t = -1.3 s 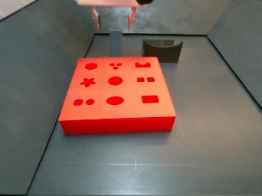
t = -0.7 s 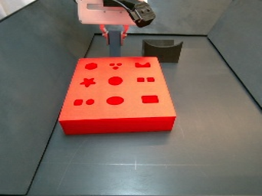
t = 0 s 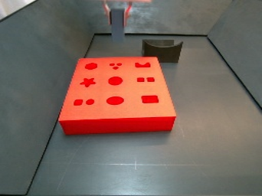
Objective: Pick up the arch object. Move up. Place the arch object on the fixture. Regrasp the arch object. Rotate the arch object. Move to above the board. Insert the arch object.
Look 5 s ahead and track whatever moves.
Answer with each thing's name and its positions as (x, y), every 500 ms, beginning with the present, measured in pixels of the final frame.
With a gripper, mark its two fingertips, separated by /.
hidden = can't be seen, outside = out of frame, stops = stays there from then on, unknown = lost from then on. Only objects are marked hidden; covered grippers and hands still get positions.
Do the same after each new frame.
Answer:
blue-gray arch block: (118, 25) (119, 6) (120, 1) hidden hidden hidden hidden hidden (144, 17) (145, 41) (146, 46)
gripper: (125, 27)/(113, 26) (127, 3)/(114, 2) outside outside outside outside outside outside (150, 16)/(134, 15) (154, 42)/(139, 42) (155, 47)/(141, 47)

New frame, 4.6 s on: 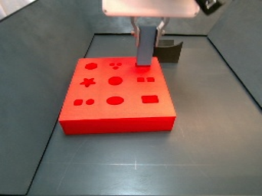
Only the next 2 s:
blue-gray arch block: (146, 45) (146, 46) (145, 47) (145, 50) (141, 60)
gripper: (155, 45)/(140, 46) (154, 47)/(140, 47) (155, 48)/(141, 48) (152, 51)/(138, 50) (147, 62)/(134, 62)

